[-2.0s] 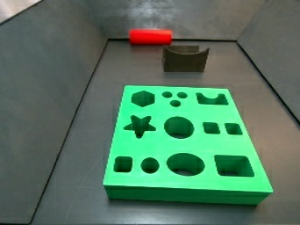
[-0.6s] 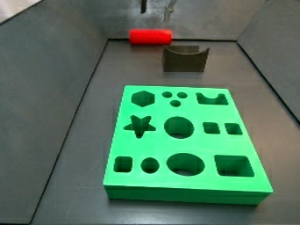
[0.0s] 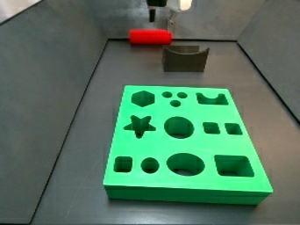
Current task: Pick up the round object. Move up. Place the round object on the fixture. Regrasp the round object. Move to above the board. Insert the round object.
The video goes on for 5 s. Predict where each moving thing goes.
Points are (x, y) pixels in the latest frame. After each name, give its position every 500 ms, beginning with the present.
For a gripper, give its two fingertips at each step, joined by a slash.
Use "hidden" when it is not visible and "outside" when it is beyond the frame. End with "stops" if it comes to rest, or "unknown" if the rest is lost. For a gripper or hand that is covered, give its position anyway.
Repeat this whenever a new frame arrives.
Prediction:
red cylinder: (150, 37) (150, 37) (150, 37) (150, 38) (150, 39) (150, 41) (150, 45) (150, 45) (150, 45) (150, 44) (150, 37)
gripper: (170, 32)/(154, 23) (171, 35)/(158, 27) (166, 31)/(159, 23) (162, 40)/(159, 31) (159, 46)/(158, 36) (154, 48)/(155, 39) (154, 54)/(155, 44) (151, 55)/(152, 45) (150, 53)/(151, 48) stops

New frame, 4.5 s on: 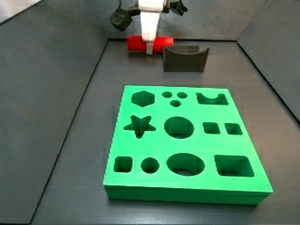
red cylinder: (150, 44) (150, 37) (150, 31) (151, 18) (155, 5) (163, 0) (174, 0) (186, 1) (192, 1) (191, 2) (188, 4)
gripper: (151, 53)/(152, 48) (151, 52)/(151, 47) (151, 41)/(152, 36) (152, 27)/(153, 23) (152, 11)/(153, 8) outside (175, 5)/(168, 2) (194, 6)/(182, 5) (204, 7)/(190, 7) (201, 6)/(186, 8) (199, 5)/(184, 7)

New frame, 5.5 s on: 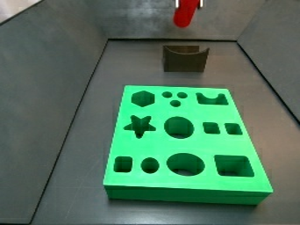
red cylinder: (187, 6) (187, 25) (188, 31) (189, 37) (189, 41) stops
gripper: (197, 10)/(183, 11) (194, 36)/(181, 35) (194, 47)/(181, 47) (200, 48)/(176, 47) (206, 33)/(177, 32) (212, 9)/(179, 9) outside outside outside outside outside

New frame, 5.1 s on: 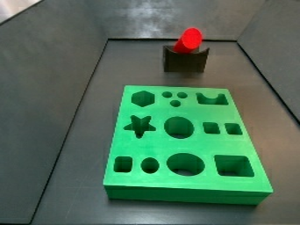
red cylinder: (188, 41) (188, 41) (188, 41) (188, 41) (188, 41) (194, 29) (199, 9) hidden (172, 0) (151, 4) (147, 8)
gripper: outside outside outside (209, 25)/(177, 25) (199, 45)/(182, 45) (204, 29)/(189, 30) outside outside outside outside outside

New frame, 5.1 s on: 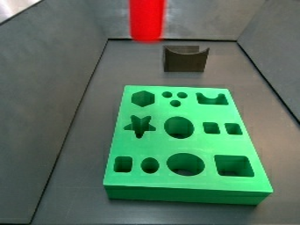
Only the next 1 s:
red cylinder: (147, 9) (177, 49) (179, 72)
gripper: outside (196, 28)/(164, 27) (196, 55)/(168, 52)

